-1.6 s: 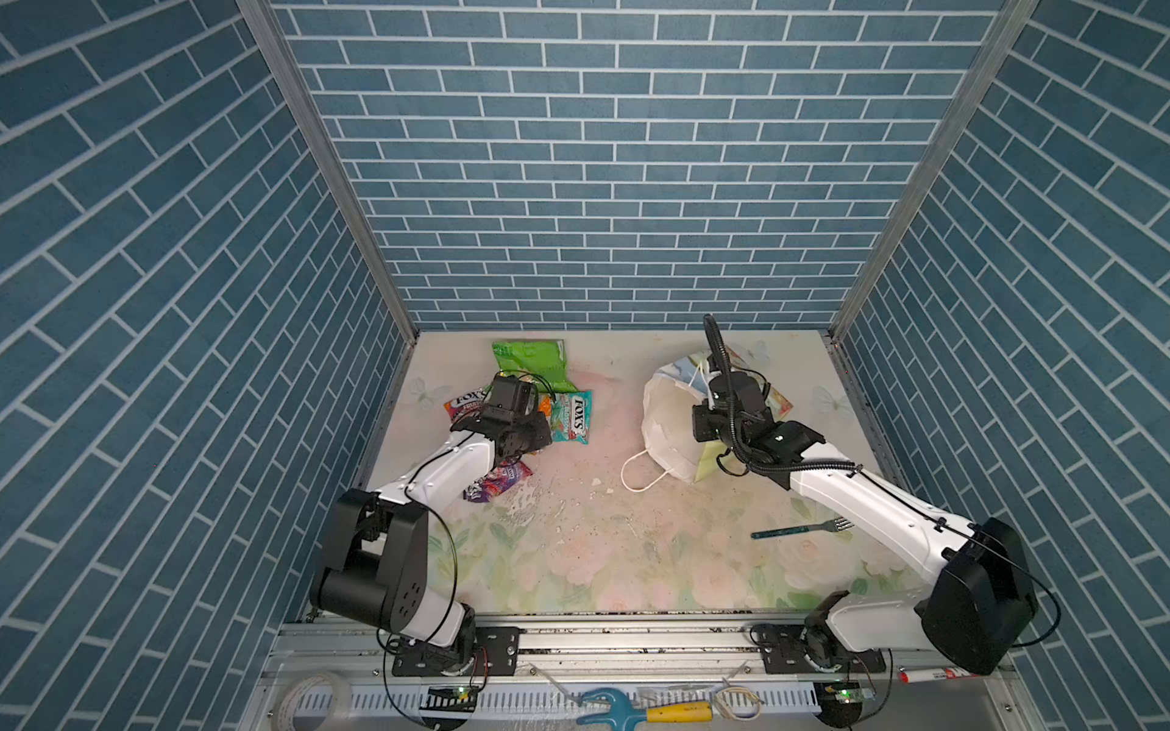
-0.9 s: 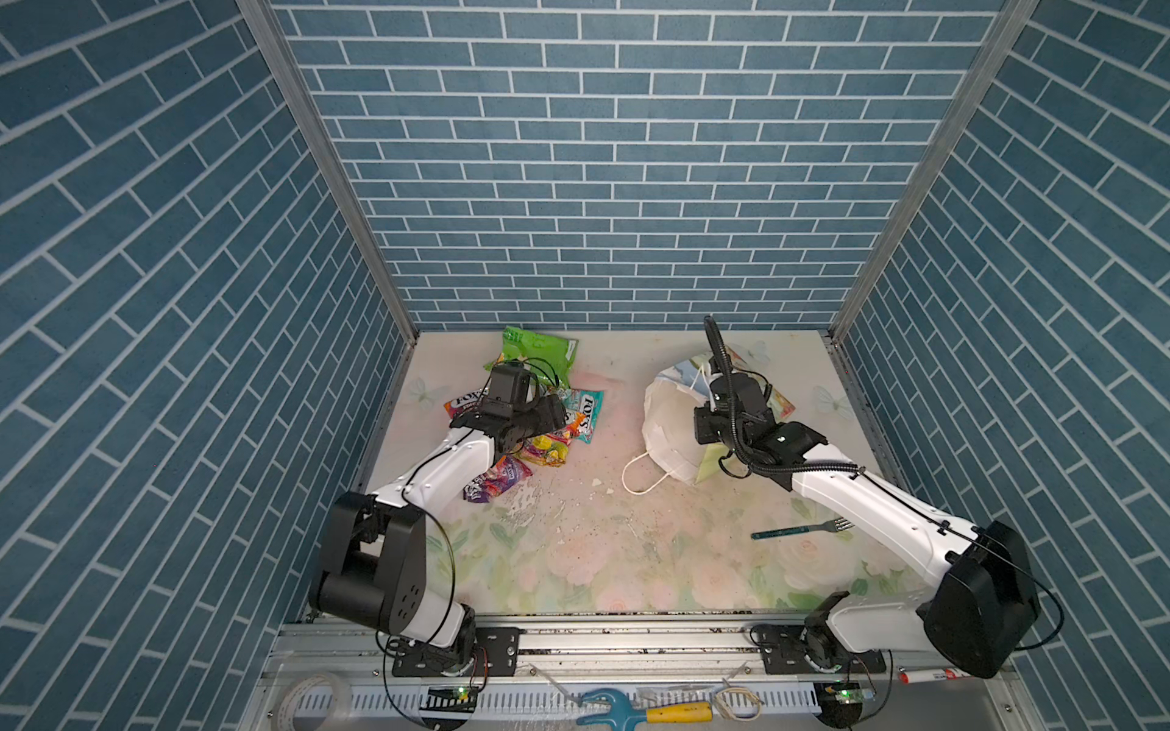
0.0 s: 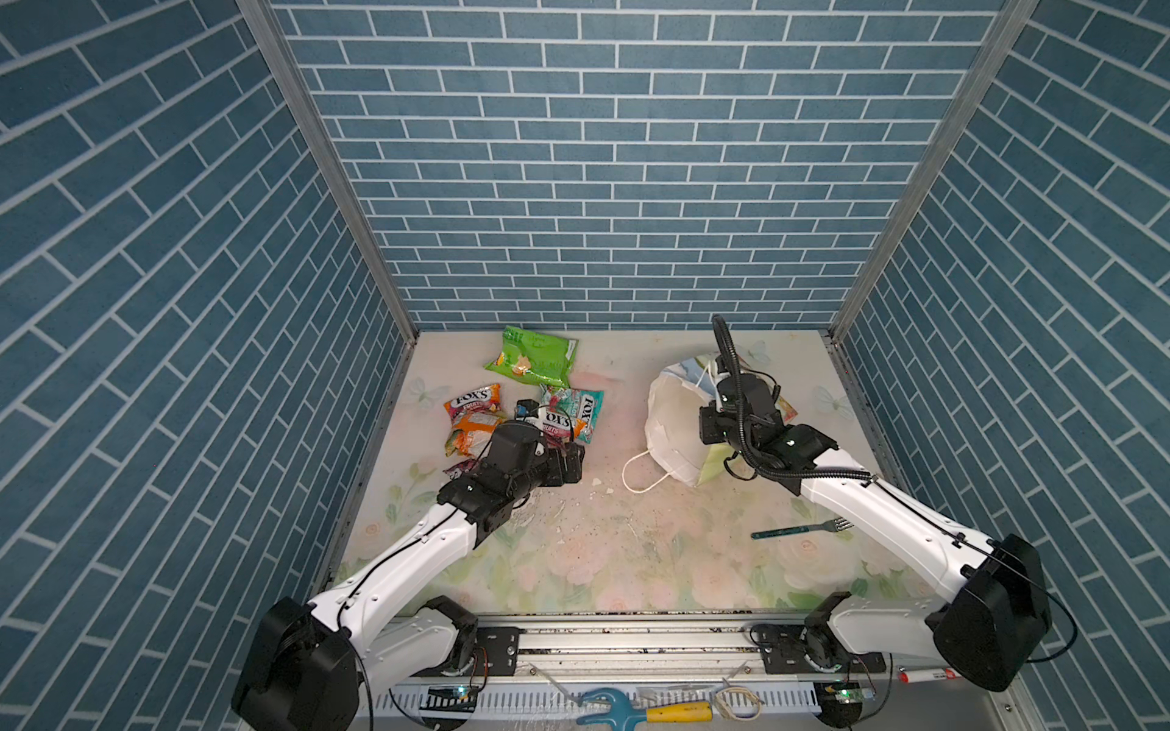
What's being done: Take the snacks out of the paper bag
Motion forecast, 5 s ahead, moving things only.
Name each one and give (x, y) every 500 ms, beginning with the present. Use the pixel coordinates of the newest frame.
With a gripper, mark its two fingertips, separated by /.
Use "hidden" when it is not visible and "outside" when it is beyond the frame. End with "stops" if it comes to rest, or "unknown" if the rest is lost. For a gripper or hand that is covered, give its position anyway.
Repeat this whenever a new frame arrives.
printed paper bag: (711, 415) (709, 423) (707, 432) (706, 439) (708, 440) (708, 440) (706, 433) (700, 426) (698, 420) stops
robot's left gripper: (540, 452)/(583, 450) (555, 464)/(596, 468) (559, 462)/(599, 466) (577, 459)/(611, 461) (631, 474)/(657, 490) (660, 455)/(682, 474) (674, 449)/(694, 466) (688, 438)/(705, 450) (682, 429)/(698, 437) (684, 428)/(707, 441) (694, 416)/(721, 432)
robot's right gripper: (711, 405)/(712, 405) (714, 427)/(715, 426) (713, 430)/(714, 429) (715, 434)/(716, 433) (722, 433)/(723, 433) (716, 430)/(717, 429) (715, 416)/(716, 416) (715, 408)/(717, 407) (713, 406)/(714, 406) (706, 399)/(707, 398) (700, 396)/(701, 396)

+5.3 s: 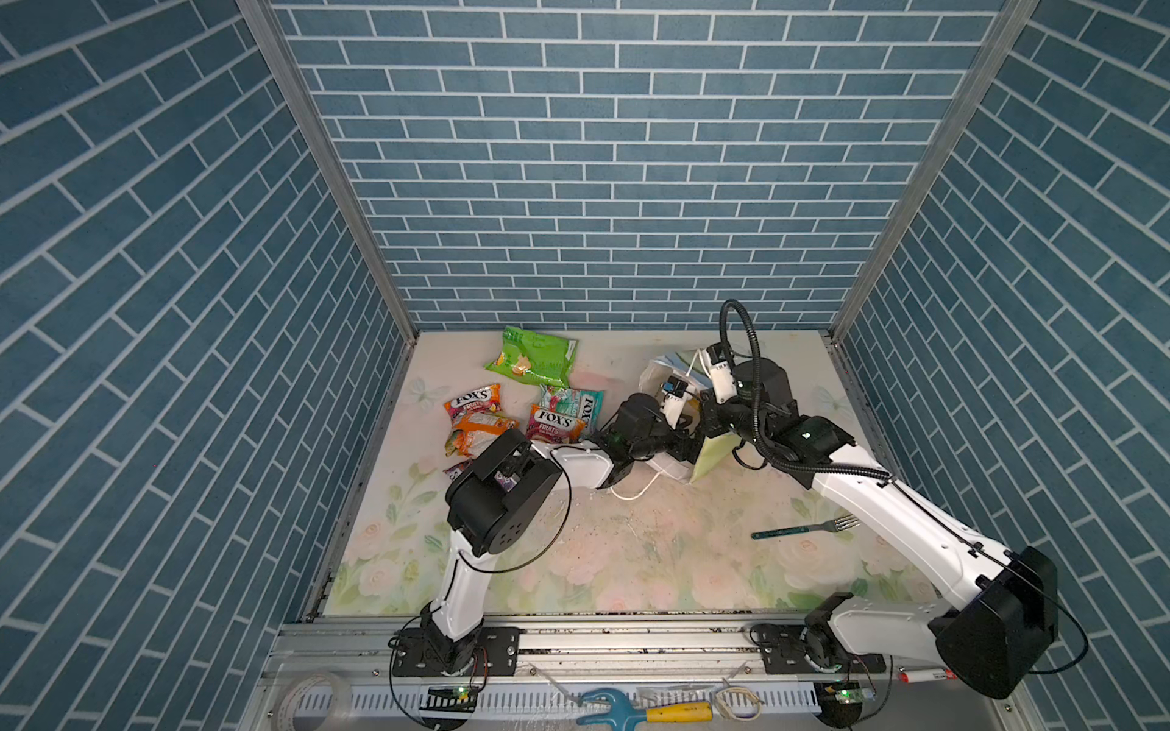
printed paper bag: (697, 413) (695, 409) (689, 406) (683, 400) (676, 397) (669, 397) (658, 394) (663, 399) (677, 402) stops
robot's left gripper: (694, 420)/(721, 437) (700, 419)/(729, 433) (707, 408)/(738, 415) (715, 400)/(729, 402) (711, 411)/(712, 411) (695, 399)/(706, 400) (695, 393)/(722, 409) (694, 397)/(721, 416) (703, 401)/(731, 421) (718, 398)/(747, 420) (728, 401)/(729, 402)
robot's right gripper: (700, 395)/(702, 394) (695, 392)/(696, 391) (685, 394)/(686, 394) (688, 389)/(689, 389) (688, 397)/(689, 397) (693, 400)/(694, 400) (675, 405)/(676, 405) (680, 404)/(680, 403) stops

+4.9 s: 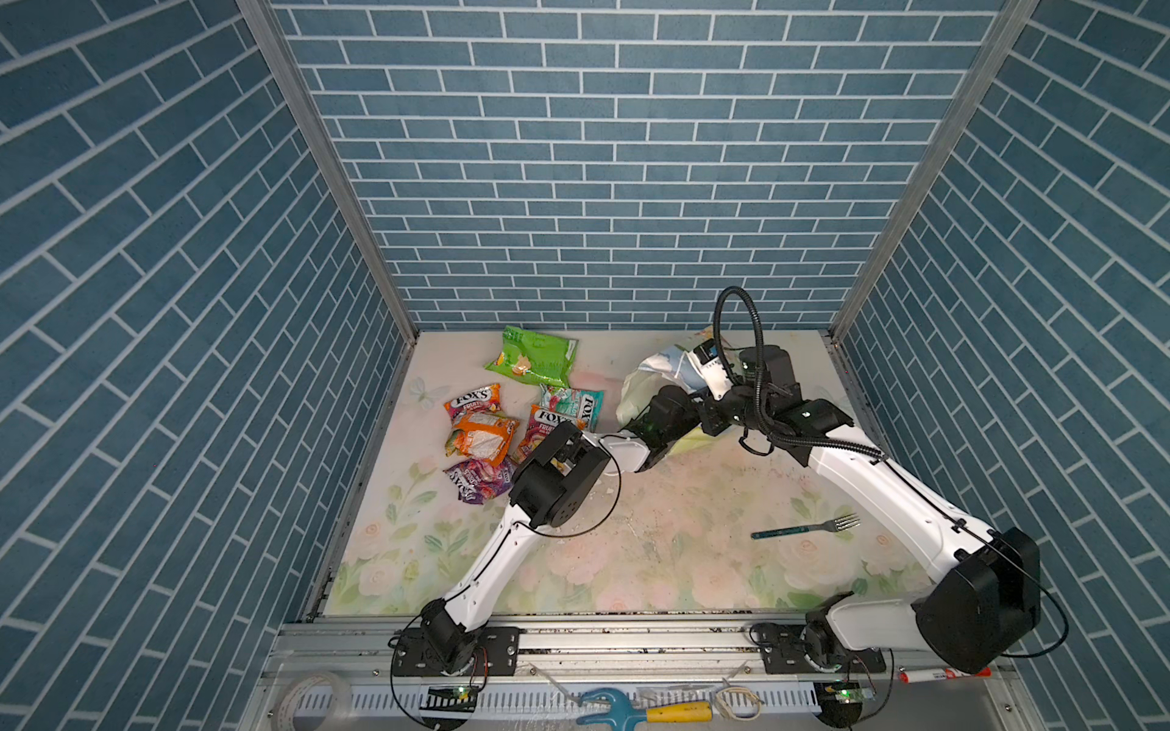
printed paper bag: (680, 393) (679, 405) (680, 408) (683, 390) (688, 393) (694, 405) (698, 402) (703, 395) (707, 393) stops
robot's left gripper: (725, 397)/(734, 403) (724, 411)/(725, 411) (712, 403)/(741, 422) (714, 378)/(749, 389) (696, 374)/(735, 377) (707, 404)/(742, 415) (712, 401)/(746, 411) (724, 397)/(758, 407) (742, 395)/(773, 407) (732, 399)/(762, 405) (727, 416)/(756, 423)

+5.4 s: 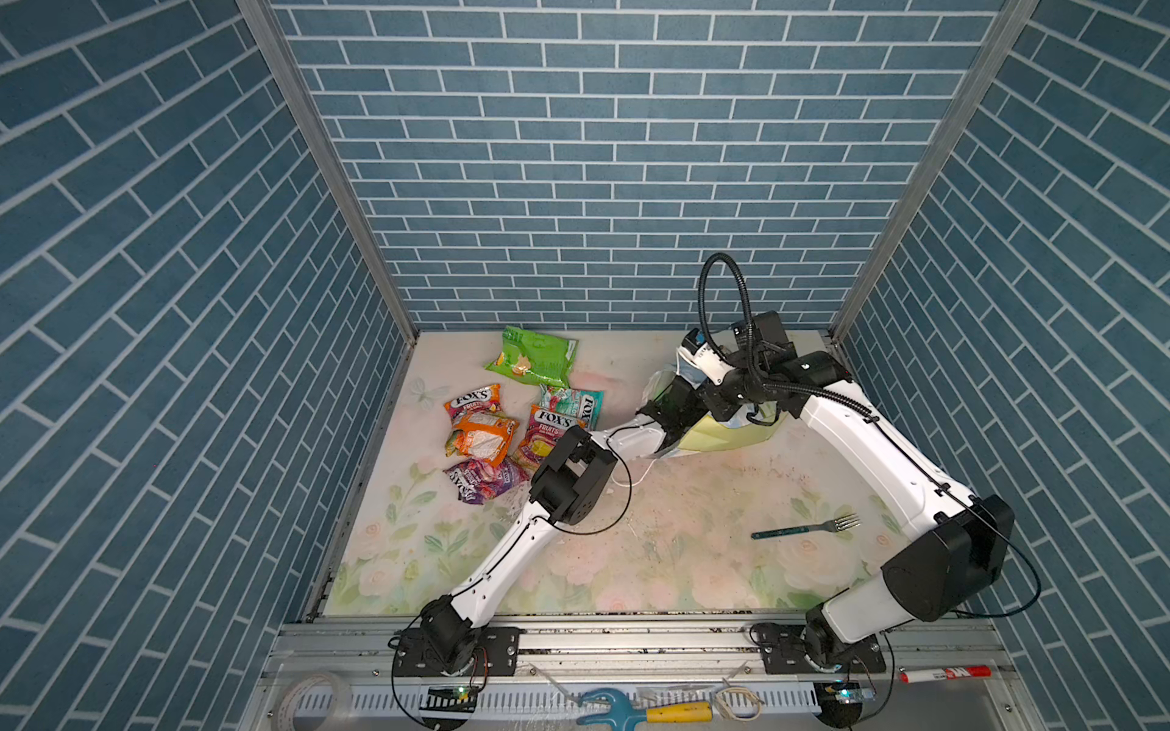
yellow snack packet: hidden hidden hidden hidden hidden hidden (697, 397) (693, 391) (684, 384) (676, 376) (669, 367)
robot's left gripper: (738, 410)/(765, 411) (733, 410)/(738, 411) (722, 412)/(727, 412) (714, 408)/(719, 408) (712, 398)/(717, 398) (701, 400)/(706, 400) (695, 402)/(700, 402) (688, 397)/(694, 398) (680, 392)/(685, 392) (671, 388)/(676, 388) (666, 381)/(672, 380)
robot's right gripper: (695, 395)/(695, 394) (697, 400)/(697, 399) (693, 404)/(694, 403) (696, 399)/(697, 399) (701, 400)/(702, 399) (704, 397)/(705, 397) (714, 392)/(715, 391) stops

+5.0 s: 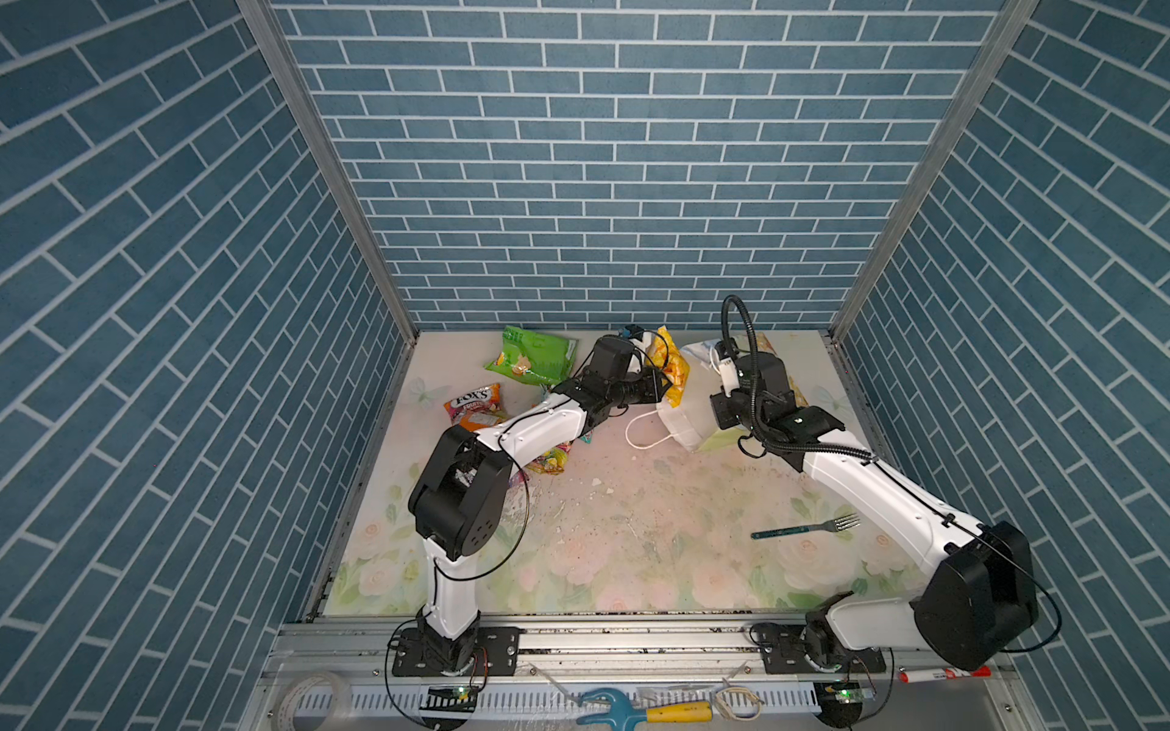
printed paper bag: (722, 393) (722, 398) (707, 398) (697, 400) (686, 395) (679, 399) stops
yellow snack packet: (669, 367) (642, 355) (552, 365) (519, 397) stops
robot's left gripper: (666, 381)/(672, 380) (640, 369)/(645, 368) (550, 380)/(556, 379) (512, 404)/(518, 402) (494, 396)/(535, 386) (487, 392)/(531, 379) (487, 398)/(530, 385) (485, 396)/(528, 385) (456, 415)/(503, 406) (427, 437)/(475, 426) (441, 439)/(488, 432)
robot's right gripper: (722, 389)/(723, 389) (718, 394)/(720, 393) (712, 388)/(713, 387) (704, 390)/(705, 389) (698, 385)/(699, 385) (679, 384)/(680, 384) (649, 381)/(670, 376) (659, 372)/(692, 364) (713, 396)/(754, 389) (792, 415)/(838, 425) (806, 426)/(850, 440)

